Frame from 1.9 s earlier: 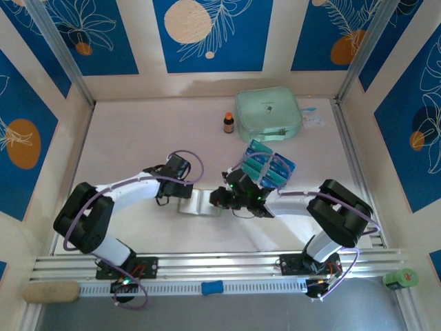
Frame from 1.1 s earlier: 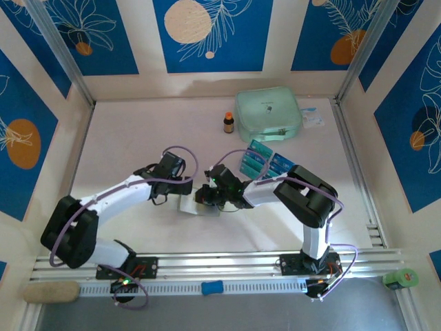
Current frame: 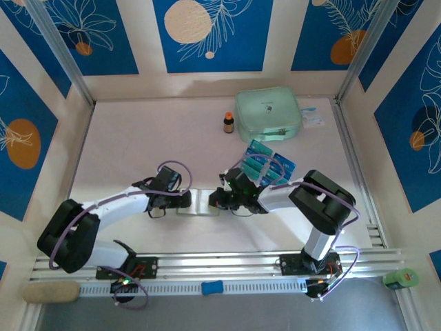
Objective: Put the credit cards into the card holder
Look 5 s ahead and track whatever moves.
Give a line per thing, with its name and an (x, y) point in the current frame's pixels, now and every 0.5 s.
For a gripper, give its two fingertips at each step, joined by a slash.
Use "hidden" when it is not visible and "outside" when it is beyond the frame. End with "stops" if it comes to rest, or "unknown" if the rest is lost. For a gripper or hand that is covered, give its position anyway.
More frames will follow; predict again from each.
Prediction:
teal green credit card: (250, 172) (250, 172) (250, 172) (250, 172) (250, 172) (239, 178) (222, 188) (207, 196) (202, 198) stops
robot's left gripper: (162, 200)/(185, 199) (161, 200)/(184, 199) (161, 200)/(184, 199) (161, 200)/(184, 199) (161, 200)/(184, 199) (161, 199)/(184, 199) (157, 201)/(181, 199) (153, 203)/(177, 199) (153, 205)/(176, 201) (156, 198)/(180, 195) (158, 201)/(181, 199)
robot's right gripper: (210, 201)/(210, 201) (227, 157)/(234, 157) (240, 166)/(247, 164) (245, 168)/(251, 165) (248, 168)/(252, 166) (247, 165)/(248, 164) (226, 165)/(226, 164) (208, 191)/(208, 191) (203, 192)/(204, 192) (202, 193)/(202, 193) (208, 193)/(209, 193)

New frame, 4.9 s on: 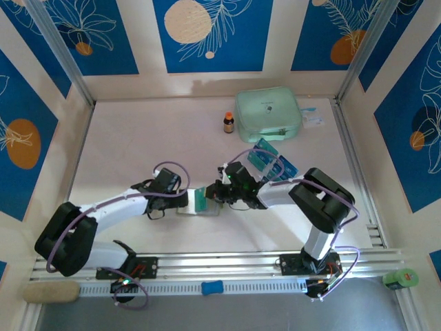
robot's right gripper: (206, 194)/(206, 194) (210, 190)/(210, 190) (208, 191)/(208, 191) (206, 192)/(206, 192) (204, 194)/(205, 194) (205, 196)/(205, 196) (205, 197)/(205, 197) (202, 198)/(202, 198) (203, 193)/(208, 194) (200, 199)/(200, 199) (194, 199)/(194, 199)

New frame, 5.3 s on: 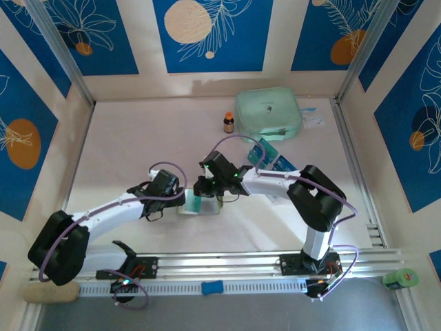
robot's left gripper: (154, 198)/(178, 195) (152, 203)/(176, 199) (153, 203)/(177, 199) (152, 204)/(176, 199) (150, 206)/(173, 200) stops
robot's right gripper: (196, 192)/(196, 192) (200, 196)/(200, 196) (194, 197)/(194, 197) (194, 197)/(194, 197) (194, 200)/(195, 200) (195, 202)/(195, 202) (197, 203)/(197, 203) (194, 203)/(194, 203) (196, 201)/(196, 201) (194, 193)/(194, 193) (194, 196)/(194, 196)

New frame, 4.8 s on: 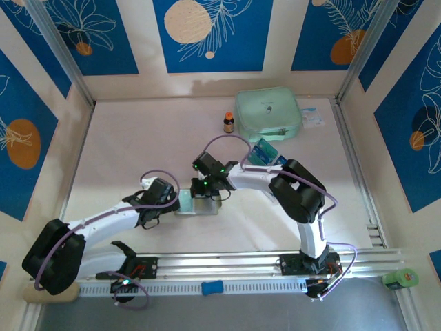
robot's left gripper: (148, 206)/(171, 200) (147, 206)/(171, 199) (148, 197)/(172, 191) (159, 182)/(183, 177) (182, 182)/(205, 179) (199, 186)/(221, 182) (193, 195)/(215, 192) (191, 195)/(213, 193) (191, 195)/(213, 193) (188, 195)/(211, 196) (187, 197)/(209, 198)
robot's right gripper: (194, 195)/(195, 195) (193, 196)/(193, 196) (200, 188)/(201, 188) (215, 194)/(223, 193) (227, 194)/(227, 194) (230, 194)/(231, 194) (230, 193)/(231, 193) (227, 185)/(229, 186) (219, 186)/(219, 186) (217, 191)/(217, 191) (213, 191)/(214, 192)

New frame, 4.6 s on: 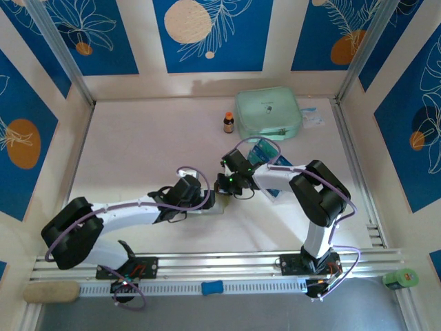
robot's right gripper: (217, 191)/(217, 191) (213, 192)/(213, 192) (212, 192)/(212, 192) (210, 186)/(215, 187) (210, 190)/(216, 192) (207, 189)/(213, 191) (205, 188)/(210, 190) (214, 188)/(216, 189) (212, 191)/(212, 191) (210, 192)/(211, 192) (210, 187)/(215, 189)

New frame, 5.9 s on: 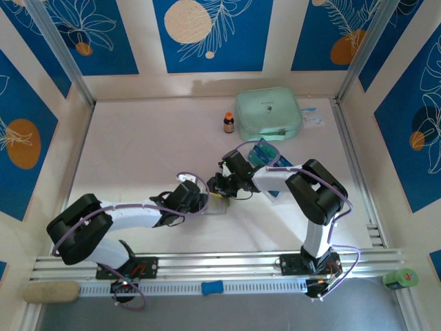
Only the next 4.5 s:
robot's left gripper: (188, 197)/(203, 198) (189, 197)/(202, 199) (188, 198)/(202, 199) (186, 198)/(203, 199) (177, 194)/(200, 196) (162, 191)/(186, 189) (157, 193)/(180, 190) (157, 194)/(181, 192) (160, 196)/(184, 194) (164, 200)/(188, 200)
robot's right gripper: (207, 191)/(213, 193) (209, 190)/(215, 192) (208, 194)/(214, 196) (207, 194)/(212, 197) (204, 193)/(209, 196) (190, 187)/(198, 190) (184, 192)/(192, 196) (185, 189)/(192, 193) (190, 186)/(196, 190) (190, 186)/(196, 190)

